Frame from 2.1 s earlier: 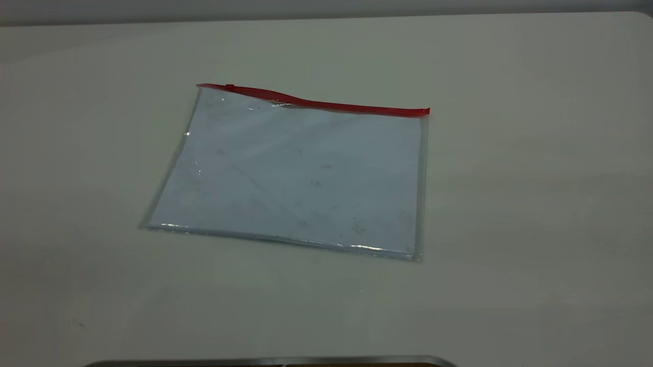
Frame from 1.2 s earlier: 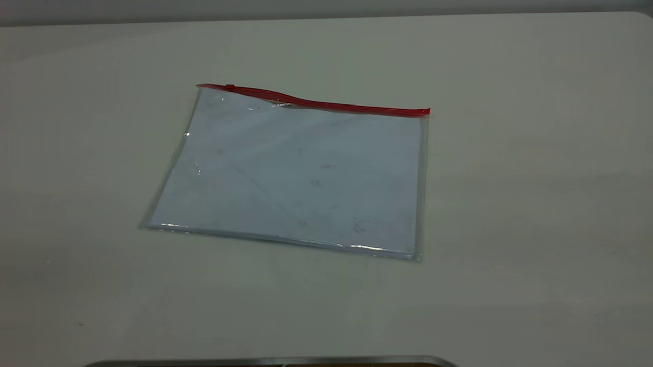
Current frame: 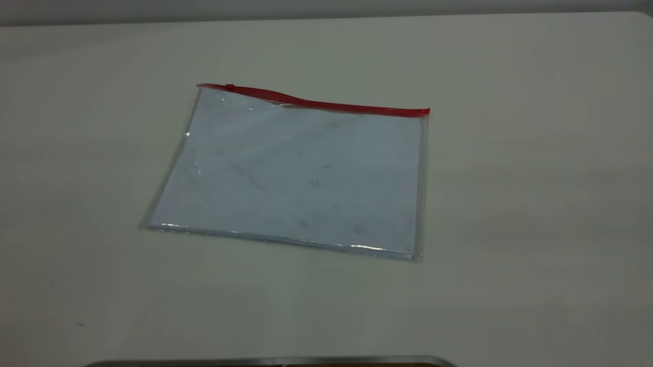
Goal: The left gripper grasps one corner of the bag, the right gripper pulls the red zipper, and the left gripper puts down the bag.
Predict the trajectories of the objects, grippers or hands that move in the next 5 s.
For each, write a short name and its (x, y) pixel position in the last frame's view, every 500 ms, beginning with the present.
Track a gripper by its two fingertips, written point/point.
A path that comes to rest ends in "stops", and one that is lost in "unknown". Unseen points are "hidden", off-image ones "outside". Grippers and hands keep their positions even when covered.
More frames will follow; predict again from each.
clear plastic document bag with red zipper: (299, 171) (299, 171) (299, 171) (299, 171) (299, 171) (299, 171) (304, 173) (307, 165) (308, 151) (324, 162) (344, 170)
robot's left gripper: outside outside outside (127, 59)/(160, 55) (170, 103)/(197, 100) (188, 107)/(213, 106) (206, 122)/(225, 119) (227, 76)/(227, 77) (251, 52)/(250, 54) (262, 56)/(261, 58) (299, 61)/(297, 64)
robot's right gripper: outside outside outside outside outside outside outside outside (467, 27)/(498, 10) (347, 29)/(370, 21) (327, 15)/(347, 12)

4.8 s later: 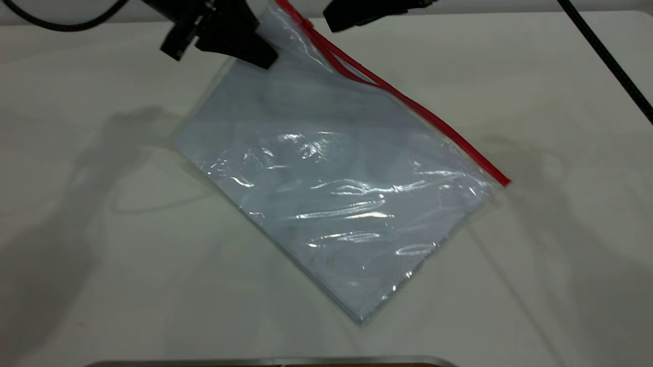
clear plastic document bag with red zipper: (333, 168) (357, 171) (357, 170) (338, 159) (317, 140) (308, 136) (320, 143) (329, 148) (329, 147) (327, 145) (311, 143)
robot's left gripper: (277, 61)/(275, 63) (310, 47)/(309, 50) (311, 48)/(310, 51) (305, 41)/(304, 43) (282, 25)/(281, 28) (274, 30)/(274, 32) (284, 35)/(283, 37) (290, 33)/(289, 35) (292, 28)/(292, 30) (294, 25)/(293, 27) (289, 24)/(288, 25)
robot's right gripper: (331, 20)/(353, 15) (329, 19)/(344, 17) (336, 22)/(341, 21) (352, 40)/(354, 40) (367, 89)/(370, 88) (366, 73)/(377, 67) (351, 34)/(369, 27) (344, 36)/(354, 33) (347, 35)/(356, 32) (358, 36)/(359, 35) (365, 62)/(366, 61)

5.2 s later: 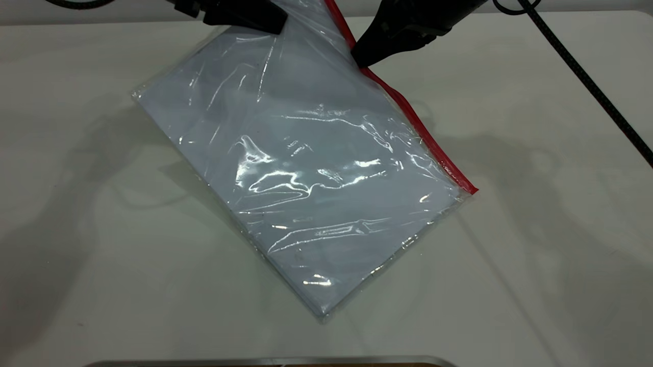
clear plastic document bag with red zipper: (306, 143) (292, 136) (282, 126) (288, 132) (291, 157) (297, 176) stops
robot's left gripper: (284, 21)/(283, 22) (272, 17)/(272, 18) (250, 9)/(250, 10) (245, 21)/(245, 23) (243, 41)/(249, 50) outside outside stops
robot's right gripper: (366, 63)/(367, 62) (376, 94)/(378, 93) (411, 129)/(413, 128) (469, 164)/(472, 163) (459, 158)/(483, 152) outside outside stops

